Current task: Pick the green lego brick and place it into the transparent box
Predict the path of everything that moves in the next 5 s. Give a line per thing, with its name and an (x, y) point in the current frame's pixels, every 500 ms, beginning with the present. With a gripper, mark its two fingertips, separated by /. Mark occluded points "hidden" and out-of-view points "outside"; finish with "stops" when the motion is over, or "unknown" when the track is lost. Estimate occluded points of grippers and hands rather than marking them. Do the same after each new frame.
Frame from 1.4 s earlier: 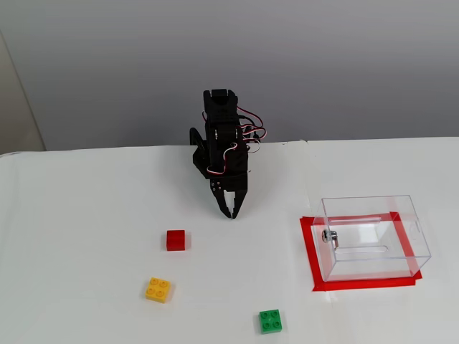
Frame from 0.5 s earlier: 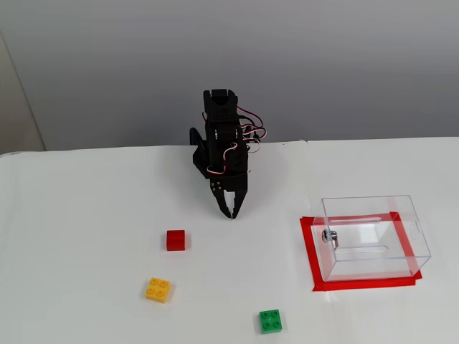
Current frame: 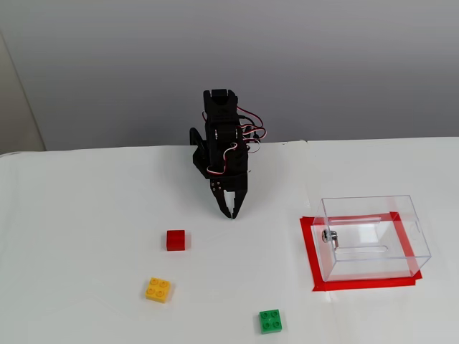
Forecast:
black robot gripper: (230, 217)/(234, 218) (230, 217)/(234, 218) (230, 217)/(234, 218) (230, 217)/(234, 218) (230, 217)/(234, 218) (230, 217)/(234, 218) (231, 216)/(234, 217) (234, 216)/(238, 217) (243, 227)/(247, 228) (256, 250)/(260, 251) (267, 273)/(272, 274)

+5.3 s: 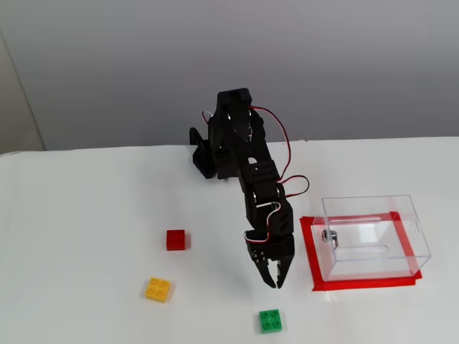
green lego brick: (270, 321) (270, 321) (270, 321) (270, 321) (271, 321) (273, 323) (275, 325) (279, 320) (283, 310) (285, 267) (319, 230)
black robot gripper: (274, 287)/(279, 287) (256, 301)/(285, 298) (243, 314)/(291, 308) (247, 322)/(294, 316) (245, 323)/(290, 317) (252, 324)/(288, 317) (260, 324)/(286, 317) (265, 319)/(288, 312) (268, 309)/(293, 302) (270, 268)/(295, 260) (304, 235)/(325, 221)

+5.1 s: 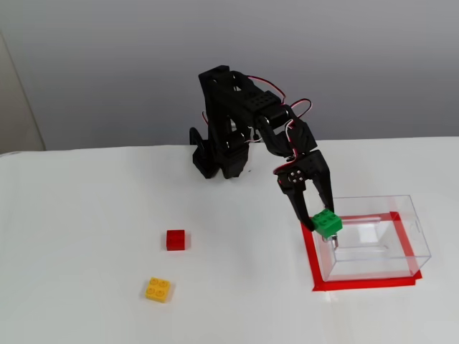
green lego brick: (327, 223) (361, 199) (370, 209) (378, 218) (369, 228) (357, 236) stops
black robot gripper: (312, 229)/(332, 214) (349, 209)/(361, 190) (357, 218)/(369, 199) (366, 227)/(378, 209) (372, 218)/(379, 207) (364, 205)/(368, 202) (310, 196)/(315, 194) (265, 196)/(271, 196) (244, 204)/(250, 205) (236, 217)/(241, 218) (232, 226)/(237, 227)

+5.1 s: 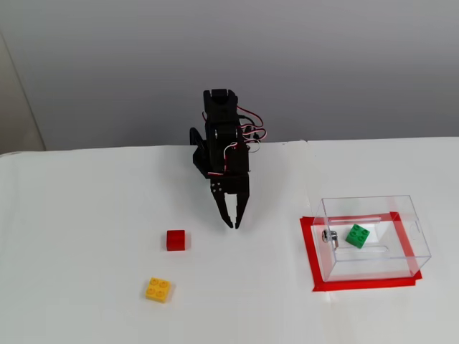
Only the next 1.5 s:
black robot gripper: (232, 227)/(237, 228) (232, 227)/(237, 228) (230, 218)/(235, 219) (230, 218)/(234, 219)

